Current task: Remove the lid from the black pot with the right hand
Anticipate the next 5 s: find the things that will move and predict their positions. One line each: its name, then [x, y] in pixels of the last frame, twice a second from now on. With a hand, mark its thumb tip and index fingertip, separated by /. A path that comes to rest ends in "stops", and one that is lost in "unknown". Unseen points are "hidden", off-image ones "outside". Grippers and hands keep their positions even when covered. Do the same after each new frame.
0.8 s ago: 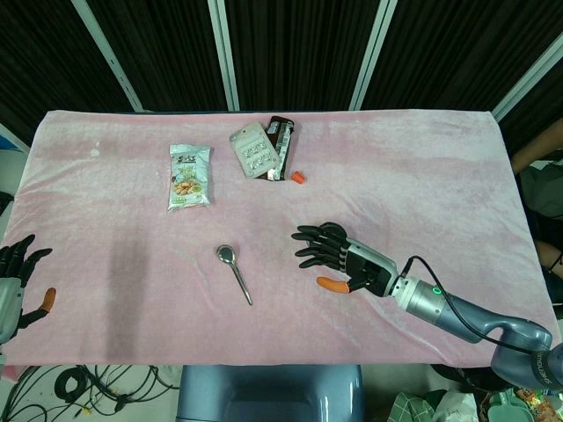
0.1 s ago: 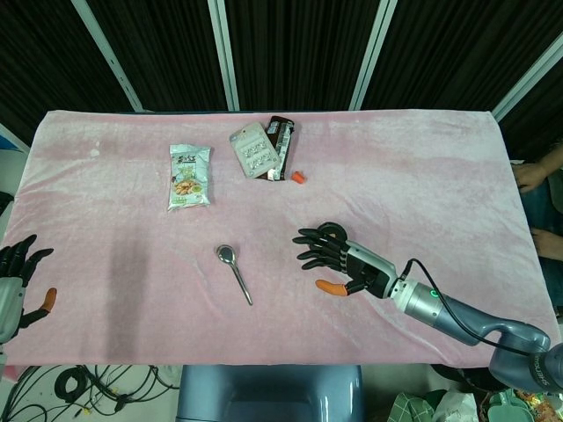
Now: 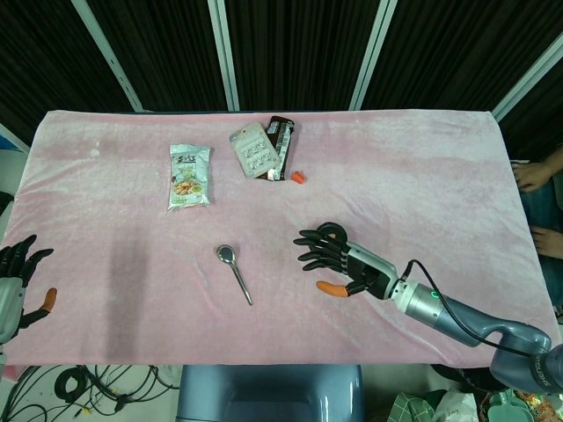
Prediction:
black pot lid with brown knob: [331, 236] [331, 236] [331, 236] [331, 236] [331, 236] [331, 236] [331, 236] [331, 236] [331, 235] [346, 227] [375, 252]
right robot hand: [317, 283]/[303, 269] [324, 279]/[315, 253] [342, 256]/[331, 224] [349, 236]/[340, 215] [343, 236]/[338, 222] [336, 242]/[332, 229] [331, 243]/[329, 233] [328, 241]/[328, 232] [327, 236]/[327, 229] [343, 229]/[344, 222] [373, 254]/[373, 247]
human hand on the left: [511, 164]/[508, 176] [514, 163]/[511, 173] [518, 162]/[514, 173] [521, 163]/[516, 175] [524, 164]/[517, 176] [524, 165]/[518, 177] [521, 168]/[516, 178] [519, 171]/[515, 181] [520, 190]/[521, 199] [548, 206]/[553, 210] [542, 206]/[533, 206]
human hand on the right: [530, 227]/[523, 236] outside outside outside outside outside outside outside outside outside [545, 229]/[533, 234]

